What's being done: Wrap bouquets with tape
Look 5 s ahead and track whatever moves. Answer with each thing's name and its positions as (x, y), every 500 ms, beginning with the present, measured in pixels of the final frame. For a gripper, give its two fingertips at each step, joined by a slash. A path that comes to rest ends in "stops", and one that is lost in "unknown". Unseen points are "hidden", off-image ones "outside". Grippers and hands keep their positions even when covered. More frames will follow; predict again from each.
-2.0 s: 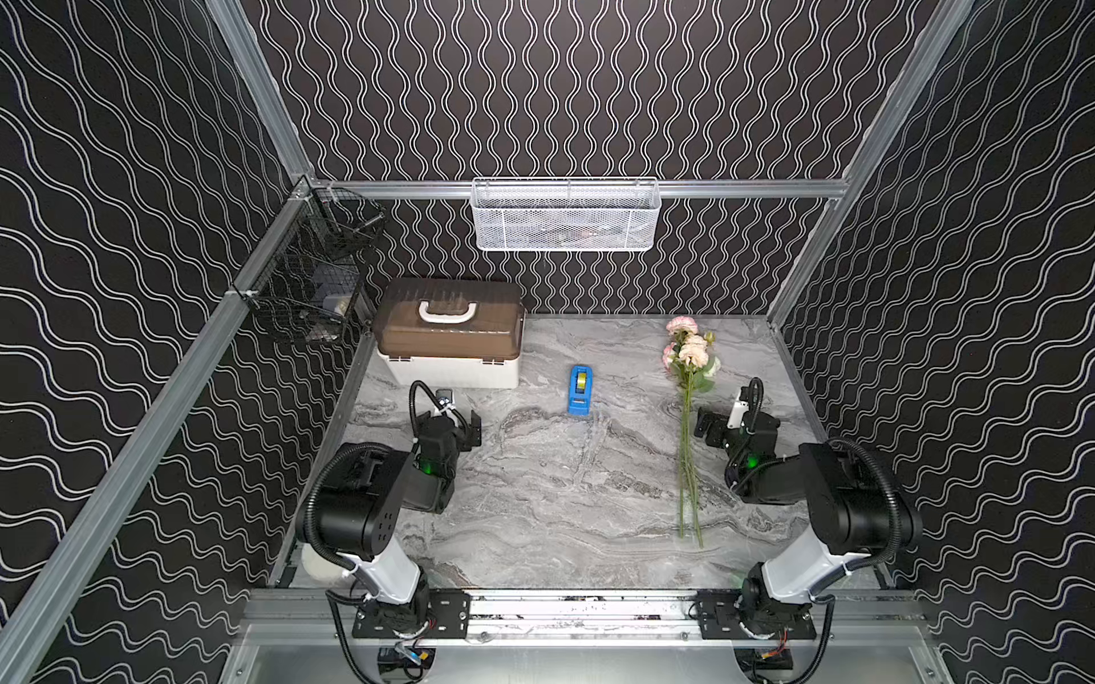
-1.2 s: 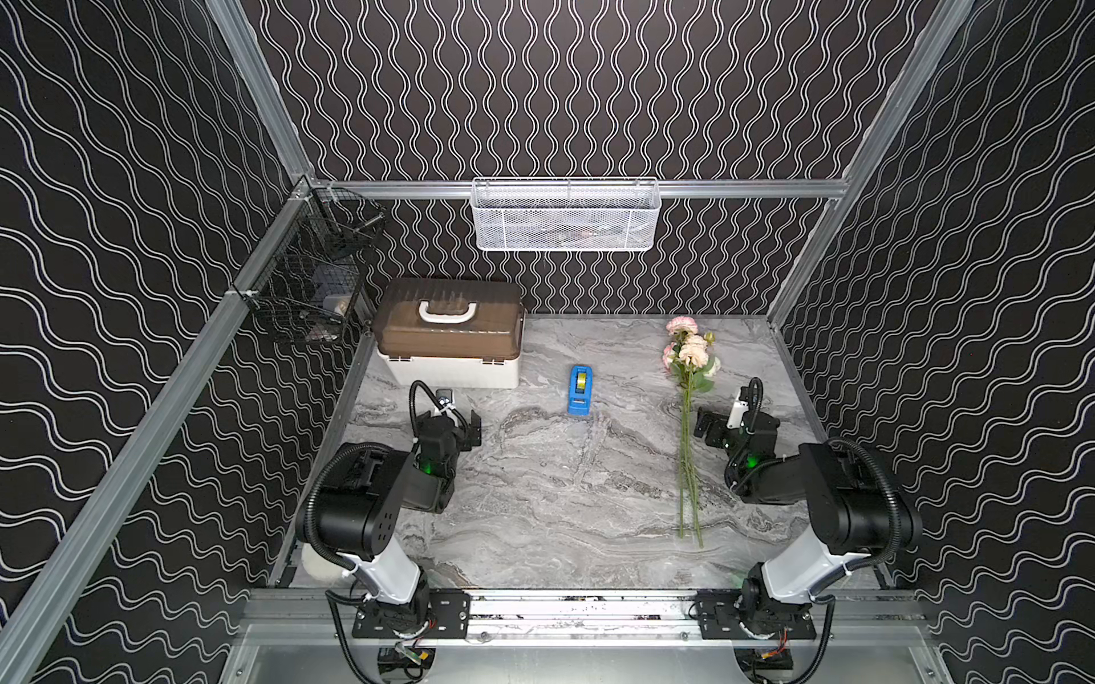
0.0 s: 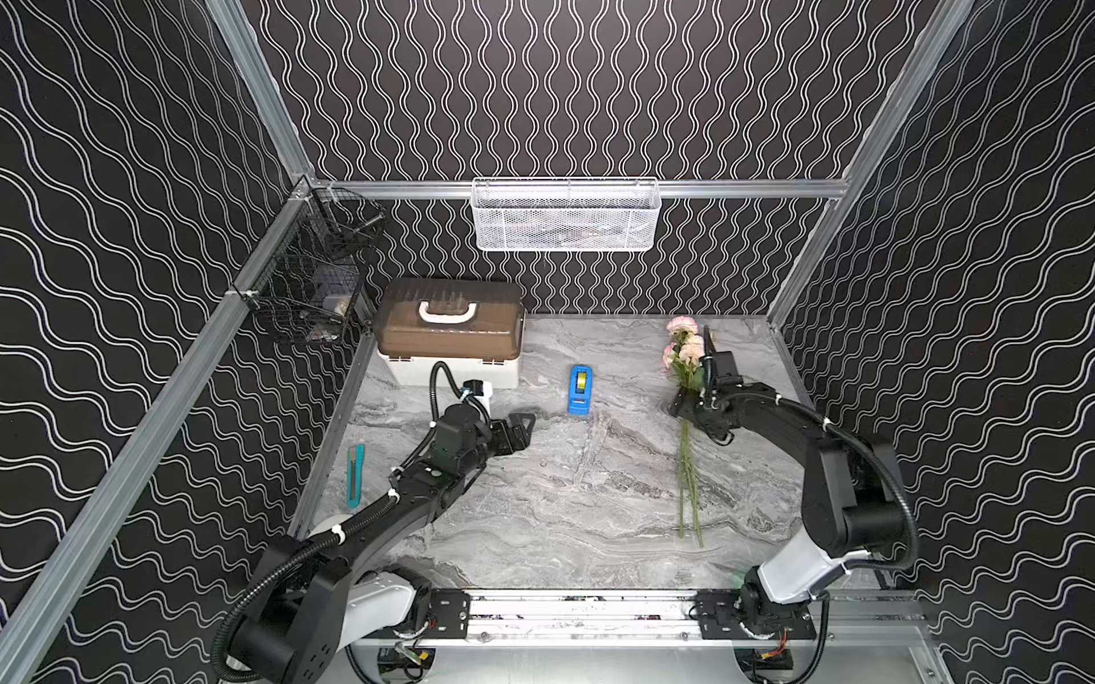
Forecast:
pink flower bouquet: (688, 407) (688, 392) (688, 377) (659, 379) (577, 418) (555, 437) stops
robot's left gripper: (503, 423)/(534, 418) (508, 433)/(540, 432) (508, 424)/(540, 423) (506, 407)/(538, 408) (484, 421)/(519, 444) (491, 422)/(523, 450) (494, 422)/(526, 451) (495, 421)/(529, 450) (504, 421)/(537, 452) (535, 415)/(561, 455) (537, 426)/(556, 465)
robot's right gripper: (674, 410)/(706, 426) (680, 420)/(698, 426) (692, 417)/(695, 418) (675, 411)/(678, 411) (611, 456)/(611, 454) (584, 452)/(584, 450) (578, 449)/(577, 447) (578, 439)/(577, 432) (597, 448)/(595, 408) (647, 364)/(666, 365) (602, 381)/(608, 387)

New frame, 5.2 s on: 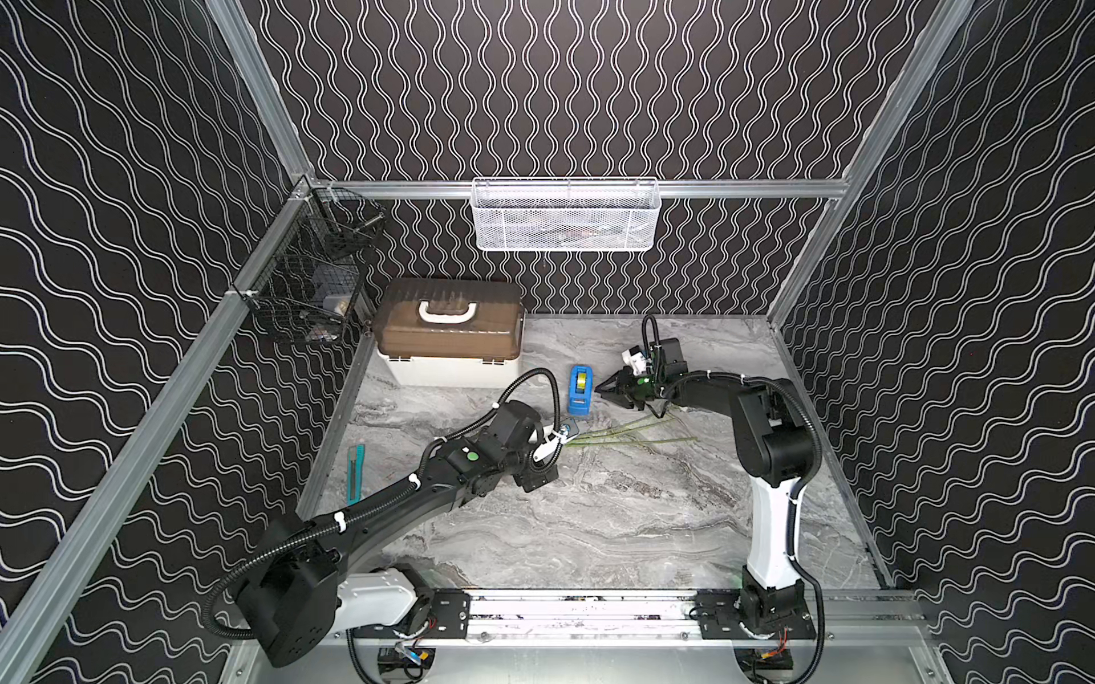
robot's right gripper: (596, 389)/(601, 394) (588, 390)/(591, 394) (588, 391)/(590, 395) (584, 389)/(588, 394) stops

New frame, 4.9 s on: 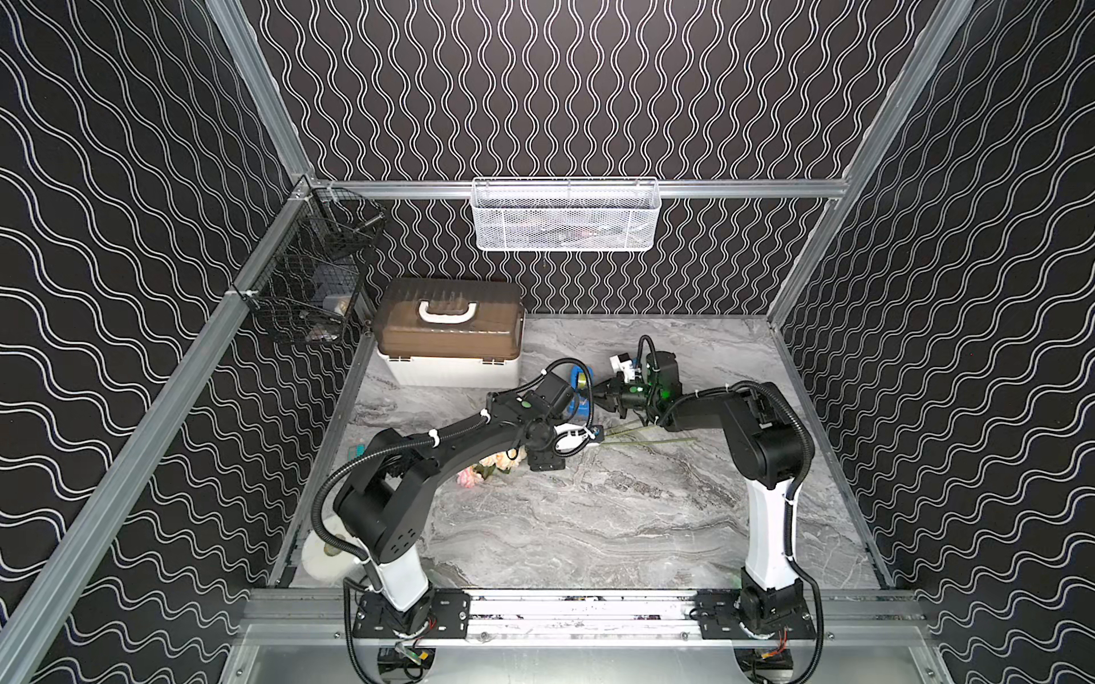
pink flower bouquet: (547, 448) (549, 447) (550, 444) (553, 438) (555, 431) stops
robot's left gripper: (555, 433)/(556, 464) (548, 431)/(549, 455) (550, 437)/(550, 453) (556, 437)/(556, 442) (560, 428)/(560, 432) stops
robot's right gripper: (581, 393)/(581, 393) (582, 395)/(582, 395) (583, 395)/(583, 395) (585, 401)/(585, 402) (585, 409)/(585, 409) (578, 419)/(578, 420) (579, 434)/(580, 434) (585, 438)/(588, 441) (597, 443)/(610, 444) (592, 492)/(596, 475) (596, 463)/(597, 451)

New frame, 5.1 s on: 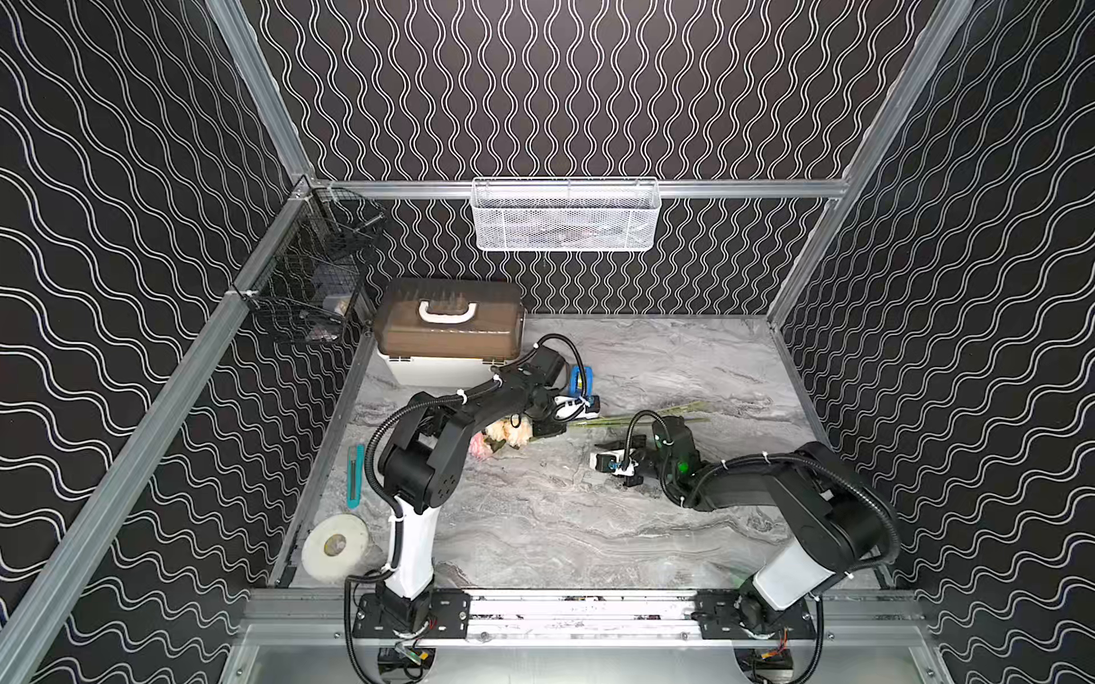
robot's right gripper: (595, 459)/(597, 446) (585, 443)/(586, 432) (585, 439)/(586, 427) (584, 433)/(584, 421) (582, 432)/(583, 421) (580, 425)/(580, 423) (579, 427)/(579, 424) (579, 430)/(579, 426) (580, 474)/(585, 454) (633, 405)/(643, 388) (638, 404)/(642, 390)

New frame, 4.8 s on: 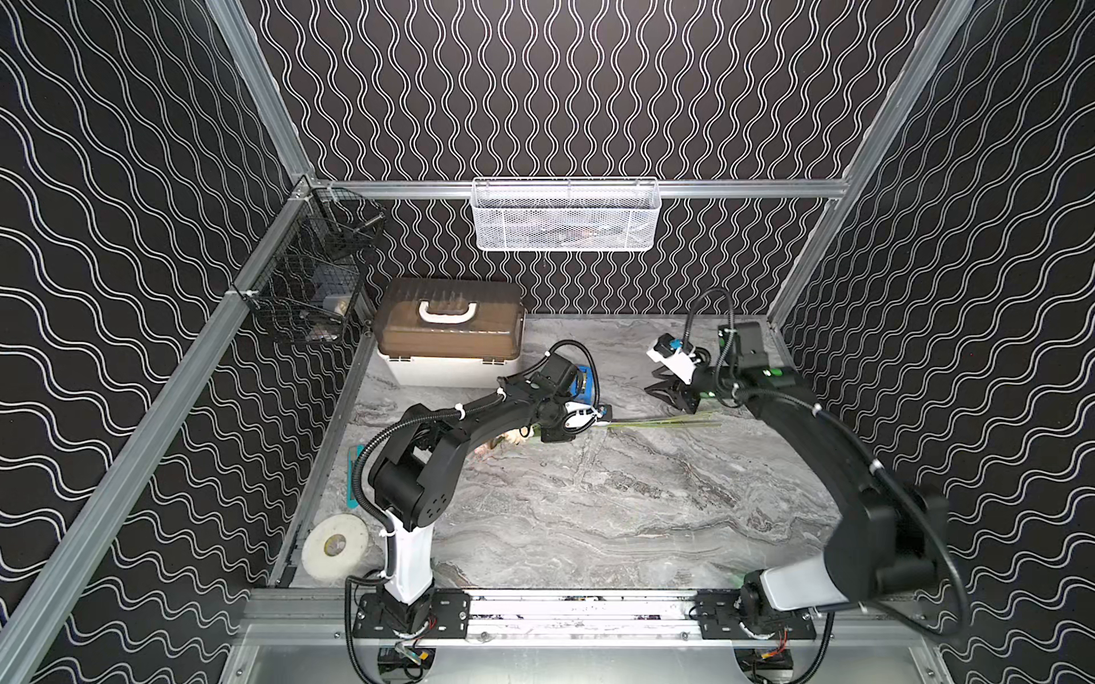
robot's left gripper: (572, 425)/(572, 429) (566, 416)/(566, 420) (569, 409)/(569, 413) (570, 405)/(569, 409) (569, 405)/(568, 408) (567, 391)/(569, 417) (568, 398)/(568, 424) (570, 411)/(570, 434) (570, 418)/(571, 437) (570, 428)/(570, 430) (575, 430)/(575, 433)
robot's right gripper: (646, 390)/(654, 375) (625, 413)/(626, 399) (614, 416)/(614, 402) (612, 420)/(611, 407) (611, 422)/(611, 420) (612, 425)/(611, 422) (609, 423)/(608, 420) (605, 426)/(605, 423) (602, 420)/(602, 417) (604, 421)/(604, 418) (612, 436)/(614, 418)

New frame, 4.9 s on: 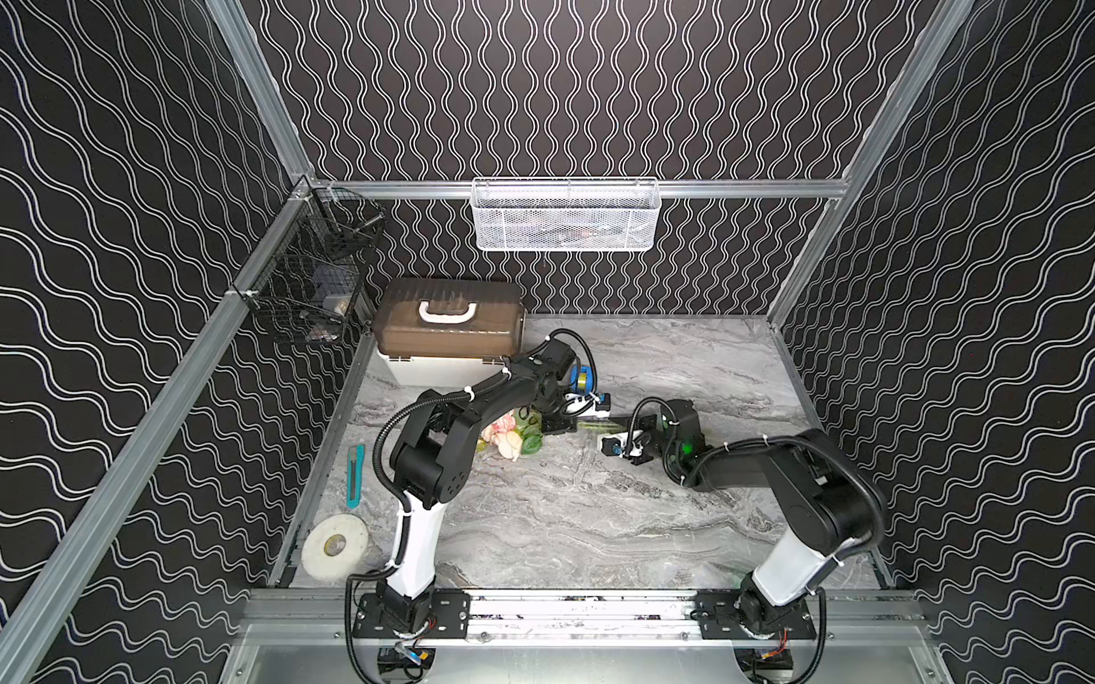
robot's left gripper: (575, 428)/(575, 431) (573, 426)/(572, 430) (573, 416)/(573, 420) (573, 408)/(573, 411) (574, 403)/(574, 407) (574, 397)/(573, 409) (574, 393)/(573, 421) (571, 408)/(568, 432) (569, 411)/(568, 434) (570, 412)/(570, 430) (569, 423)/(569, 428)
robot's right gripper: (609, 437)/(610, 419) (628, 409)/(631, 392) (619, 412)/(619, 397) (608, 419)/(608, 406) (607, 423)/(608, 412) (606, 422)/(606, 420) (606, 427)/(606, 425) (603, 428)/(603, 426) (601, 423)/(601, 421) (601, 416)/(601, 415) (600, 431)/(601, 415)

